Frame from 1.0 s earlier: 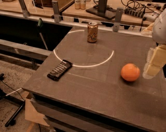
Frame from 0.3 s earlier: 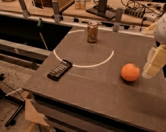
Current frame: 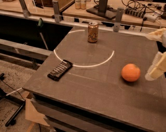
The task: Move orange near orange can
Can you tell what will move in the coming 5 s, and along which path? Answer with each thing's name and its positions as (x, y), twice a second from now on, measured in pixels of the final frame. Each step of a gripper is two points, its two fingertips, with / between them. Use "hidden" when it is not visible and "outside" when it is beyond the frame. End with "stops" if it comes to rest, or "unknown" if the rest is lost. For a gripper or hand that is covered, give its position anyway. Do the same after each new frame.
orange fruit: (130, 72) (130, 72) (130, 72) (130, 72) (130, 72) (130, 73) (129, 74) (123, 60) (119, 44) (118, 39) (116, 38)
white robot gripper with yellow fingers: (148, 78)/(147, 36) (152, 81)/(153, 40) (152, 81)/(154, 40) (144, 86)/(145, 47) (136, 90)/(137, 55) (130, 86)/(130, 60) (124, 82)/(123, 66) (117, 67)/(119, 52) (112, 50)/(117, 36) (112, 43)/(117, 31) (110, 41)/(115, 31)

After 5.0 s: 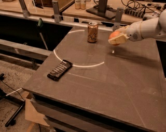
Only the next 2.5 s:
orange fruit: (116, 38) (111, 40) (108, 40) (105, 39) (102, 39) (101, 39)
white robot gripper with yellow fingers: (110, 41)/(115, 31) (105, 43)/(111, 34) (102, 43)/(108, 34) (98, 42)/(105, 33) (96, 46)/(107, 33) (98, 49)/(113, 32)

